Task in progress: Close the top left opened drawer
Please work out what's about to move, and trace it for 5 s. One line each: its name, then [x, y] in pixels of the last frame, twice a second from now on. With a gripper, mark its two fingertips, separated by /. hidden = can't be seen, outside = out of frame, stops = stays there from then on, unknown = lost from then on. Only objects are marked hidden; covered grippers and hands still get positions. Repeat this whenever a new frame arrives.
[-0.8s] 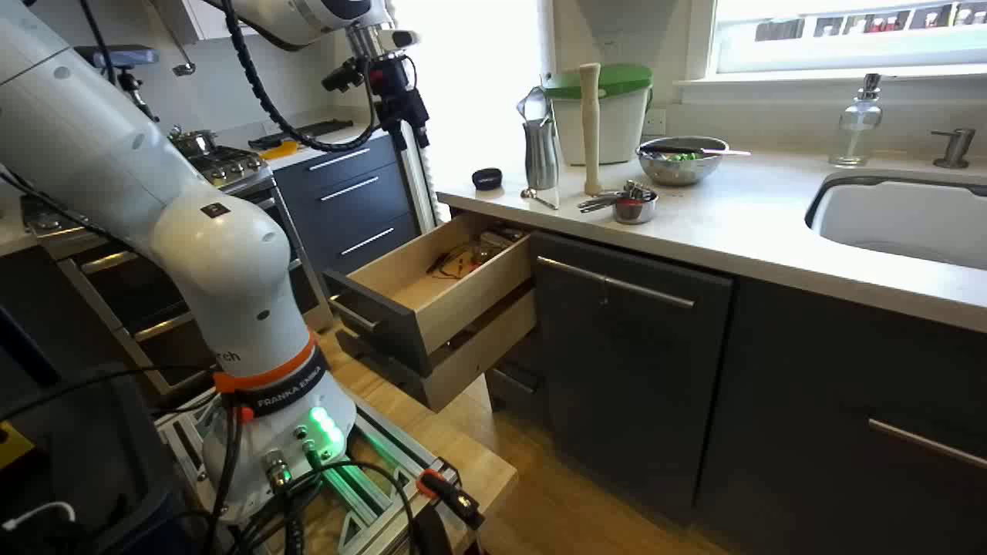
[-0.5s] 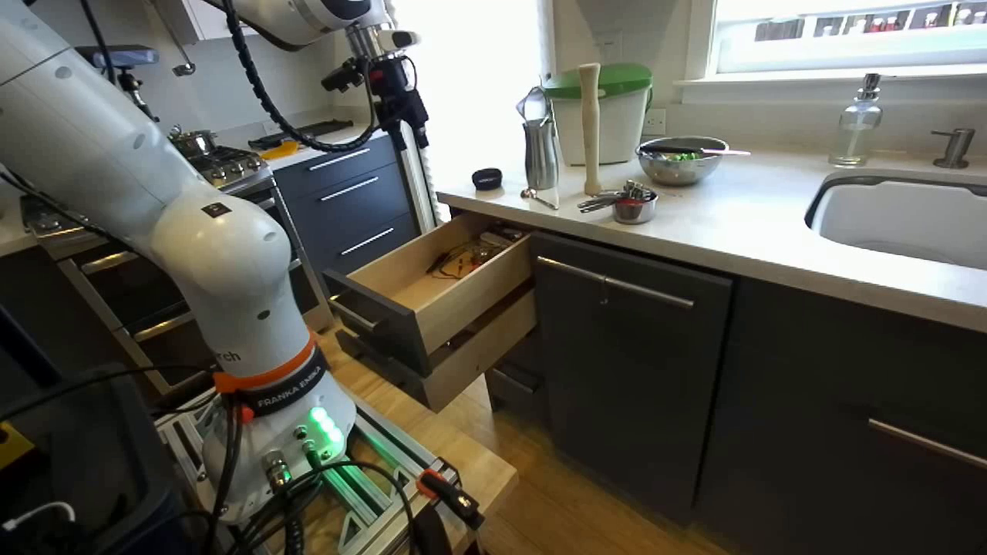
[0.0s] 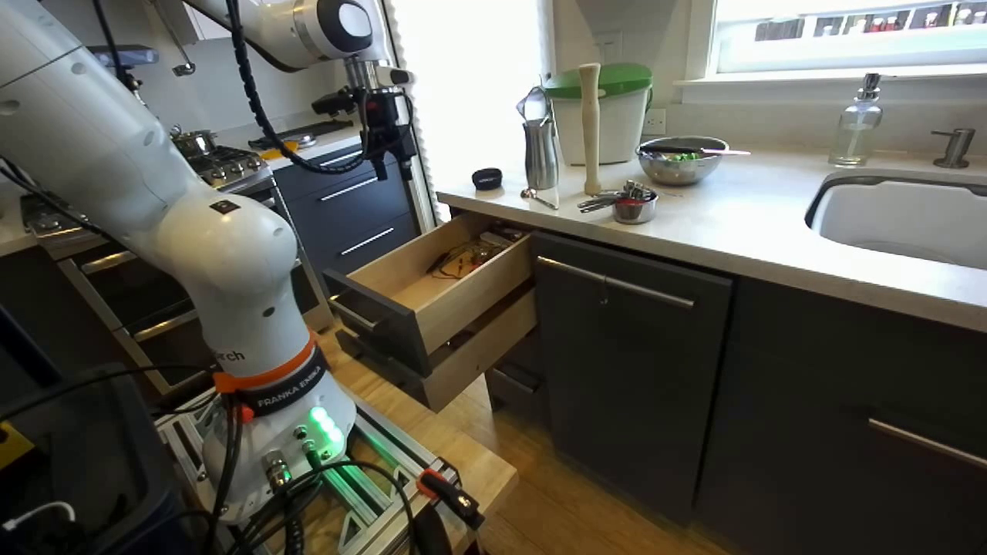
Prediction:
wooden drawer with dark front: [435, 287] [435, 287] [435, 287] [435, 287] [435, 287] [437, 286] [450, 280] [470, 269] [491, 255] [505, 247] [511, 243]
gripper: [409, 180]/[386, 180] [391, 228]/[361, 227] [378, 257]/[344, 257] [366, 281]/[333, 281] [361, 297]/[327, 296] [364, 303]/[330, 301] [374, 298]/[344, 298] [400, 286]/[380, 289] [434, 267]/[419, 266] [435, 262]/[416, 260] [450, 261]/[430, 250]

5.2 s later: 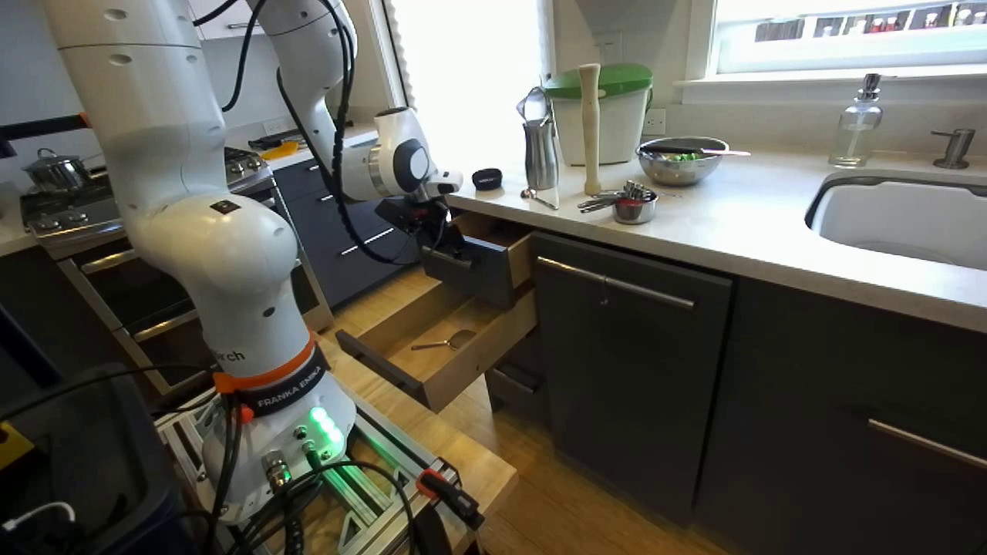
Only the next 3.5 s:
wooden drawer with dark front: [514, 242] [527, 233] [532, 230] stops
gripper: [459, 258]/[439, 247] [475, 245]/[453, 235] [457, 246]/[433, 244] [462, 257]/[439, 251] [465, 255]/[443, 249] [476, 246]/[454, 239] [491, 246]/[469, 240] [461, 268]/[437, 262]

